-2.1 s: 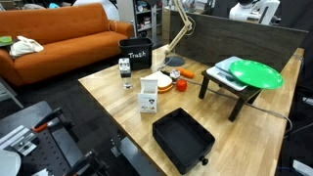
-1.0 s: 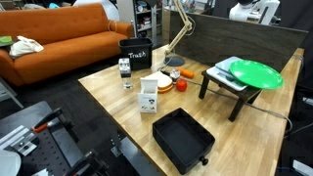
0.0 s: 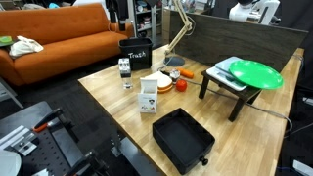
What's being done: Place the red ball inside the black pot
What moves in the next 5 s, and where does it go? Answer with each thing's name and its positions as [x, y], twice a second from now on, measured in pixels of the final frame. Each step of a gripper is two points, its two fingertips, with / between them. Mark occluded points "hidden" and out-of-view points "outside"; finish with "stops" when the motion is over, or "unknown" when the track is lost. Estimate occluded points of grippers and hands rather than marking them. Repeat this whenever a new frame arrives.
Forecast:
gripper: [123, 30]/[114, 23] [122, 28]/[113, 21] [133, 38]/[124, 30] [149, 44]/[140, 36] [148, 43]/[140, 36] [152, 48]/[145, 40] [159, 57]/[153, 48] [159, 58]/[153, 48] [171, 65]/[166, 56] [176, 66]/[172, 58] [177, 67]/[173, 59]

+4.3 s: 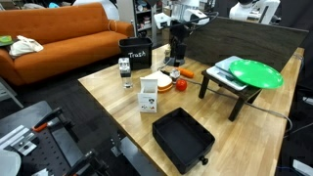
red ball: [181, 85] [181, 85] [181, 85] [181, 85] [181, 85] [181, 85] [182, 85] [182, 86] [184, 83] [189, 80] [186, 86]
gripper: [176, 66]/[172, 58] [176, 66]/[172, 58] [181, 72]/[180, 64] [180, 77]/[183, 71] [180, 77]/[183, 71] [178, 82]/[182, 76] [178, 84]/[183, 78] [179, 87]/[183, 84] [182, 86]/[185, 82] [187, 79]/[191, 75] [183, 86]/[189, 81]

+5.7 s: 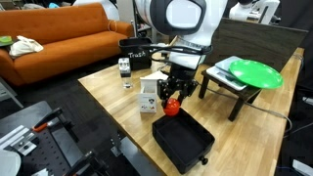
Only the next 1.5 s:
red ball: [171, 107] [170, 118] [172, 131] [172, 131]
gripper: [165, 107]/[178, 105] [163, 115]/[177, 115] [160, 118]/[182, 119] [158, 112]/[183, 113]

